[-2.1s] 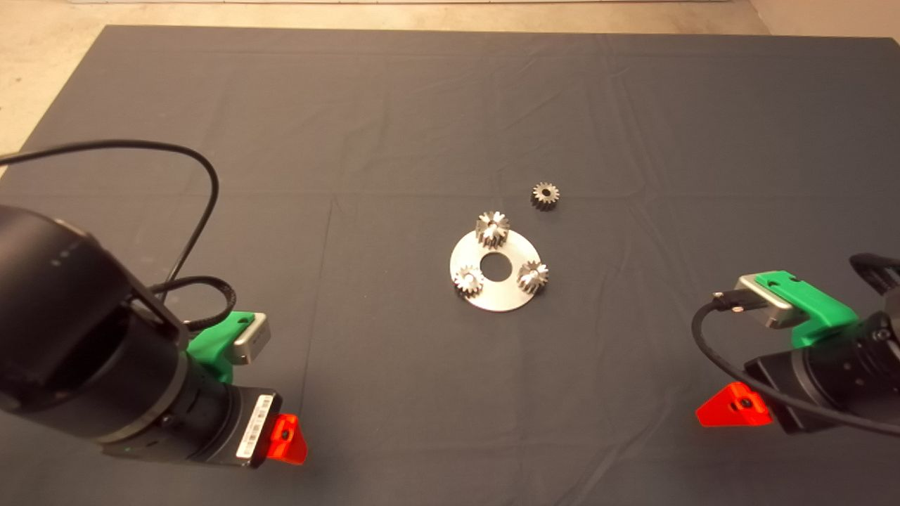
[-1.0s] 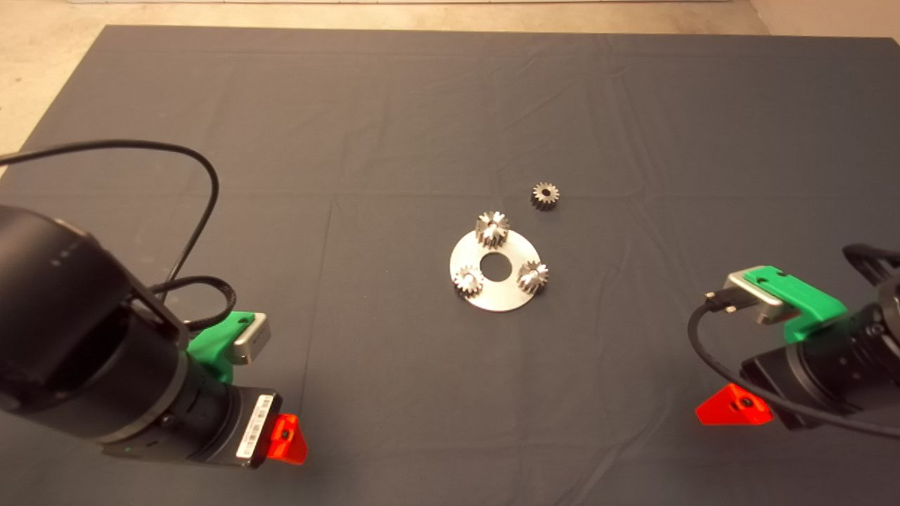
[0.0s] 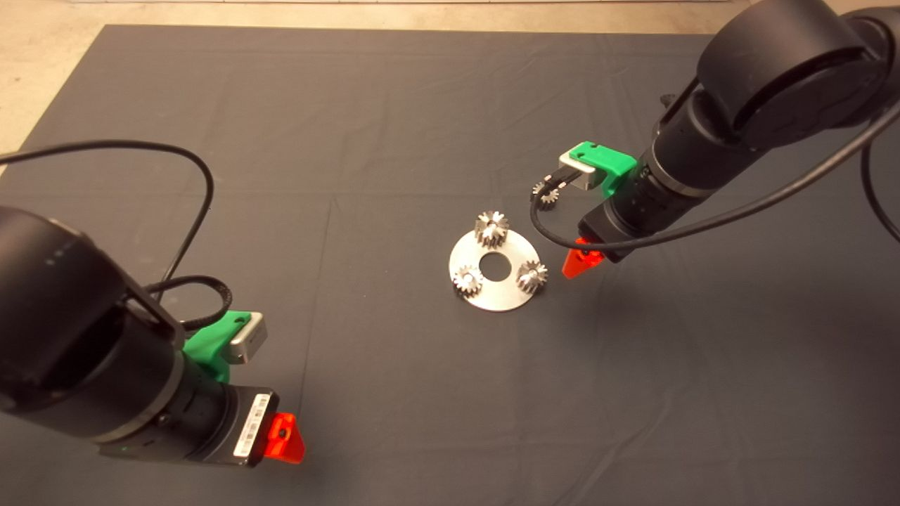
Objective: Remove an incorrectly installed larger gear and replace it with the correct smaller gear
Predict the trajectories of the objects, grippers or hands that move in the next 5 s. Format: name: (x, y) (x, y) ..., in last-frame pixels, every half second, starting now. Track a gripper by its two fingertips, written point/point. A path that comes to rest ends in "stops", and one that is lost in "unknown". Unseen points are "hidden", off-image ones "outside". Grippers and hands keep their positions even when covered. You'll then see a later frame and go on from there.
robot's right gripper: (571, 274)/(623, 236) (535, 256)/(587, 219) (506, 252)/(556, 218) (499, 252)/(547, 219) (492, 252)/(540, 219) (487, 245)/(534, 215) (476, 245)/(523, 216) (473, 239)/(519, 212) (472, 238)/(519, 210) (473, 242)/(518, 216) (475, 244)/(516, 219)

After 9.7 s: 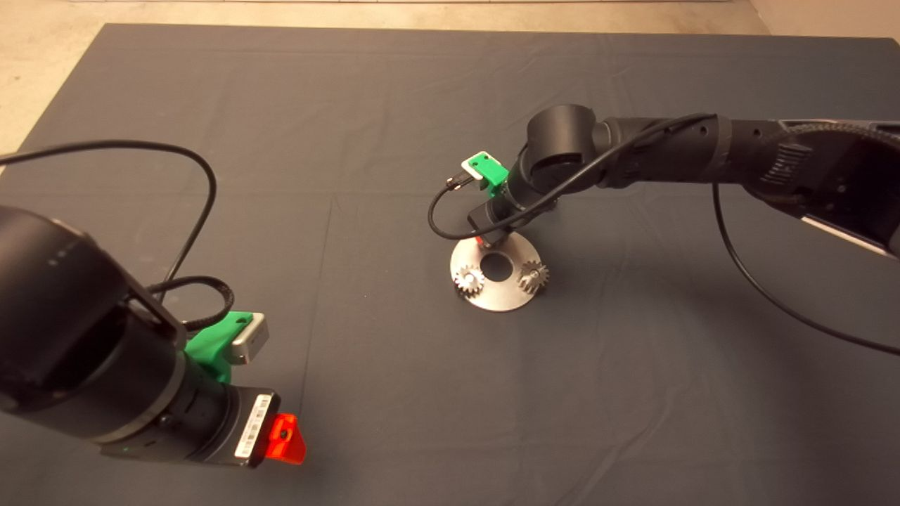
larger steel gear: (492, 229) (490, 209) (515, 207) (552, 217) (594, 232) (633, 247) (642, 271) (643, 287) (642, 301) (638, 308) (636, 310)
robot's right gripper: (480, 236)/(501, 223) (477, 212)/(499, 197) (494, 210)/(516, 193) (568, 225)/(592, 209) (605, 246)/(630, 230) (627, 257)/(653, 241) (631, 281)/(656, 266) (632, 298)/(657, 283) (629, 310)/(653, 295) (623, 315)/(647, 301) (622, 316)/(646, 302)

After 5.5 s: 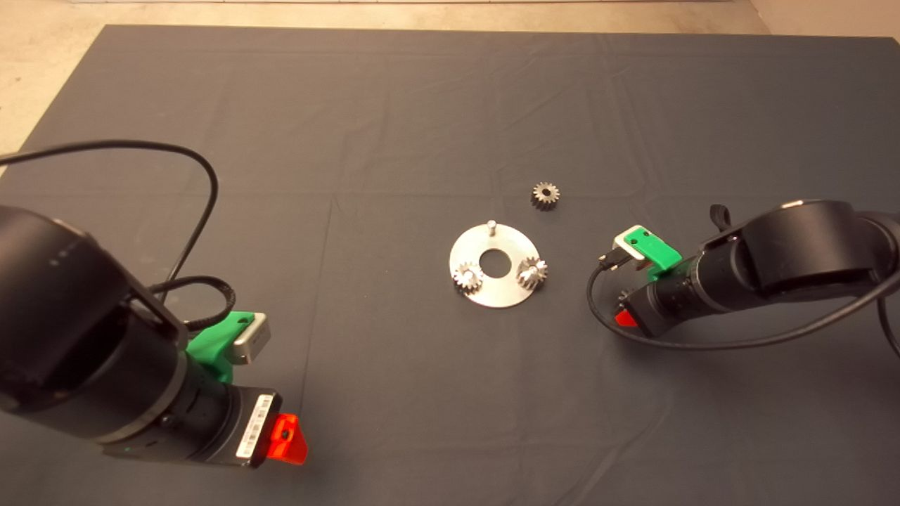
robot's right gripper: (621, 317)/(646, 302) (619, 316)/(646, 300) (617, 317)/(649, 298) (600, 294)/(638, 275) (595, 275)/(640, 254) (591, 257)/(636, 238) (572, 243)/(617, 225) (559, 230)/(603, 215) (554, 221)/(598, 205) (549, 207)/(592, 193) (530, 204)/(572, 191)

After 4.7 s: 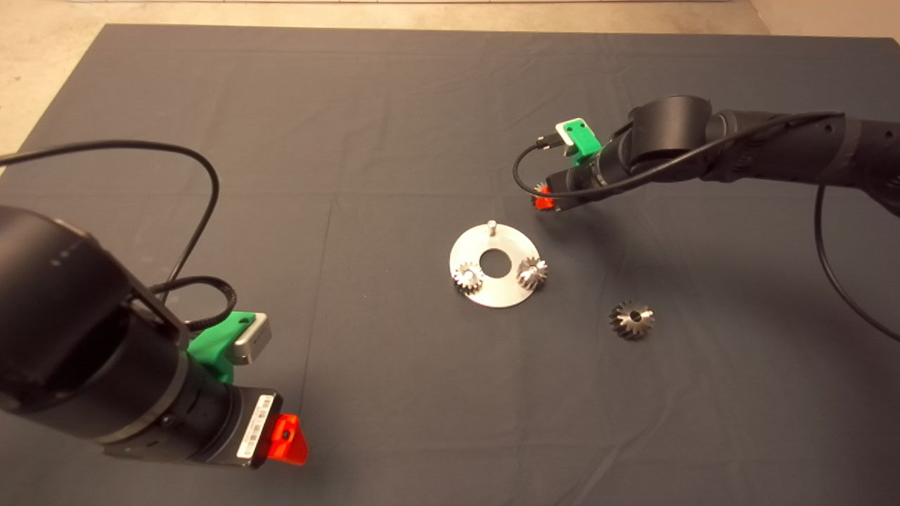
robot's right gripper: (539, 203)/(582, 190) (532, 207)/(574, 195) (532, 208)/(574, 197) (529, 201)/(570, 192) (527, 203)/(566, 194) (530, 203)/(563, 195) (532, 202)/(561, 195) stops

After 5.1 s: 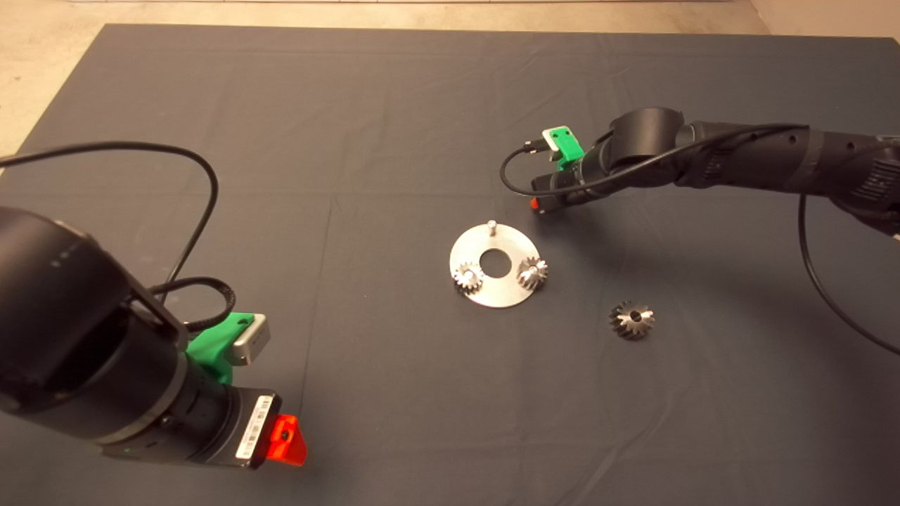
smaller steel gear: (544, 197) (551, 197) (567, 171) (555, 176) (554, 179) (535, 188) (513, 190) (504, 192) (501, 195) (501, 200) (493, 209)
robot's right gripper: (536, 203)/(555, 198) (543, 203)/(561, 198) (561, 172)/(580, 164) (544, 187)/(561, 178) (544, 187)/(561, 177) (526, 200)/(543, 189) (501, 204)/(517, 192) (489, 203)/(506, 191) (492, 207)/(509, 195) (492, 211)/(508, 199) (485, 220)/(501, 208)

